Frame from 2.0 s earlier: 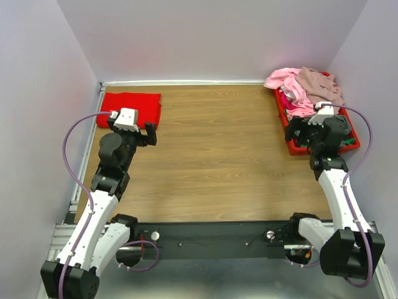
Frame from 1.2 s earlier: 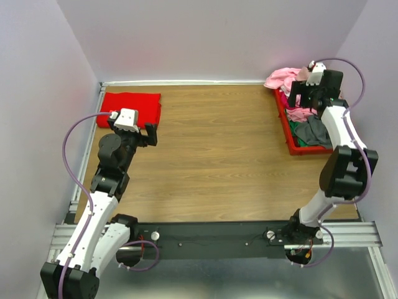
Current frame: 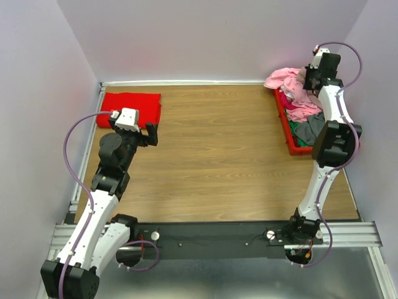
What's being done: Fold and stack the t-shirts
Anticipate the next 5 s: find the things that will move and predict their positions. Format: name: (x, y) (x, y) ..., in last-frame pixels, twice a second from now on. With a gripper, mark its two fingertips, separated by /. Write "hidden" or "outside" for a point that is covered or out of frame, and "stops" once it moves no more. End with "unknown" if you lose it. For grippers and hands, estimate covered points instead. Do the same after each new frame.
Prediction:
dusty pink printed t-shirt: (319, 87) (319, 87) (319, 86) (318, 87) (318, 83) (308, 80) (268, 115) (239, 147) (230, 171) (231, 178) (231, 178)
robot's left gripper: (134, 119)/(156, 123) (134, 119)/(156, 123) (134, 119)/(156, 123) (135, 120)/(157, 124) (135, 120)/(157, 124) (135, 120)/(157, 124) (137, 120)/(159, 124) (144, 119)/(164, 126) (164, 123)/(178, 134) (203, 148)/(213, 155) (198, 161)/(209, 165)
robot's right gripper: (305, 84)/(305, 84) (304, 83)/(309, 83) (305, 79)/(311, 79) (306, 82)/(307, 82) (311, 77)/(311, 77) (328, 47)/(328, 47) (290, 76)/(290, 76) (245, 130)/(245, 130) (249, 152)/(259, 138) (252, 158)/(262, 147) (238, 172)/(241, 157)

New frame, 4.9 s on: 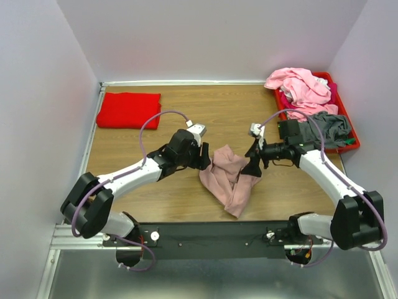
dusty pink printed t-shirt: (231, 178) (231, 178) (231, 175) (230, 157) (223, 121) (235, 115) (226, 138) (204, 165) stops
robot's left gripper: (199, 158)/(210, 162) (200, 167)/(210, 168) (206, 169)/(206, 169) (199, 135)/(199, 135) (167, 89)/(167, 89) (177, 99)/(177, 99) (180, 143)/(180, 143) (164, 167)/(171, 164) (164, 141)/(180, 141) (158, 113)/(173, 117) (157, 125)/(171, 129)
robot's right gripper: (241, 171)/(245, 156) (231, 164)/(233, 152) (230, 159)/(230, 159) (242, 118)/(242, 118) (277, 67)/(277, 67) (307, 51)/(307, 51) (280, 40)/(280, 40) (190, 114)/(199, 105) (232, 126)/(244, 112) (262, 154)/(273, 145) (267, 156)/(274, 151)

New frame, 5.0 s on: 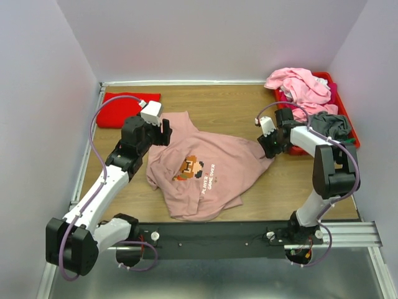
dusty pink printed t-shirt: (203, 167) (203, 164) (207, 159) stops
robot's left gripper: (157, 125)/(171, 129) (156, 124)/(170, 128) (155, 123)/(169, 127) (164, 127)/(175, 130) (210, 184)/(218, 190) (208, 187)/(217, 191) (212, 190)/(212, 190) (208, 189)/(208, 189) (199, 196)/(199, 196) (192, 198)/(192, 198) (187, 191)/(187, 191)
robot's right gripper: (267, 156)/(274, 151) (271, 136)/(271, 136) (266, 121)/(275, 115) (246, 181)/(246, 163) (252, 203)/(250, 185) (253, 197)/(254, 180) (253, 196)/(254, 179) (253, 196)/(254, 179) (253, 199)/(252, 184) (249, 193)/(249, 182) (256, 182)/(256, 182)

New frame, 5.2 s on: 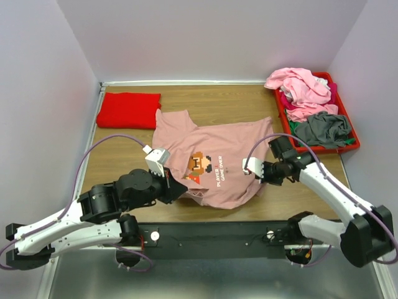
dusty pink printed t-shirt: (210, 159) (213, 160) (217, 165) (221, 172) stops
robot's left gripper: (187, 188)/(187, 188) (190, 185)/(190, 185) (193, 203)/(193, 203) (182, 193)/(193, 199) (151, 127)/(167, 127) (144, 123)/(152, 121) (146, 129)/(154, 128) (153, 135)/(159, 135) (157, 134)/(157, 134) (157, 129)/(157, 129) (155, 136)/(155, 136)
robot's right gripper: (265, 181)/(265, 181) (282, 177)/(282, 177) (281, 193)/(281, 191) (272, 179)/(277, 170) (261, 153)/(266, 147) stops

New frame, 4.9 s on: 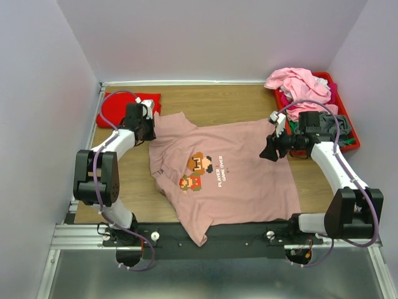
robot's left gripper: (155, 135)/(155, 135) (155, 148)/(155, 148) (149, 116)/(155, 116) (151, 120)/(157, 120) (153, 122)/(156, 122) (155, 121)/(155, 121) (151, 117)/(151, 117) (145, 118)/(145, 118) stops
robot's right gripper: (260, 155)/(265, 148) (260, 155)/(265, 148) (260, 155)/(265, 149) (260, 155)/(265, 149) (260, 155)/(265, 149) (260, 155)/(266, 149) (262, 143)/(270, 138) (261, 127)/(267, 125) (248, 129)/(251, 127) (251, 118)/(255, 115) (257, 119)/(261, 117)

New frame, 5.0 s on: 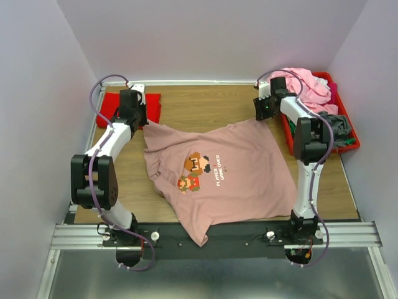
dusty pink printed t-shirt: (218, 174) (219, 174) (219, 173) (219, 169) (218, 154) (216, 140) (214, 133) (209, 160) (203, 163) (201, 157) (201, 158)
robot's left gripper: (143, 118)/(143, 118) (143, 119)/(143, 119) (143, 119)/(143, 119) (143, 114)/(143, 114) (116, 70)/(116, 70) (53, 56)/(53, 56) (16, 60)/(16, 60) (126, 87)/(126, 87) (136, 91)/(136, 91) (134, 88)/(134, 88) (138, 96)/(138, 96)
robot's right gripper: (256, 119)/(261, 117) (257, 119)/(264, 117) (258, 118)/(259, 118) (262, 107)/(262, 107) (291, 64)/(291, 64) (358, 19)/(358, 19) (381, 12)/(381, 12) (284, 85)/(284, 85) (257, 109)/(257, 109) (258, 99)/(258, 99) (258, 101)/(258, 101)

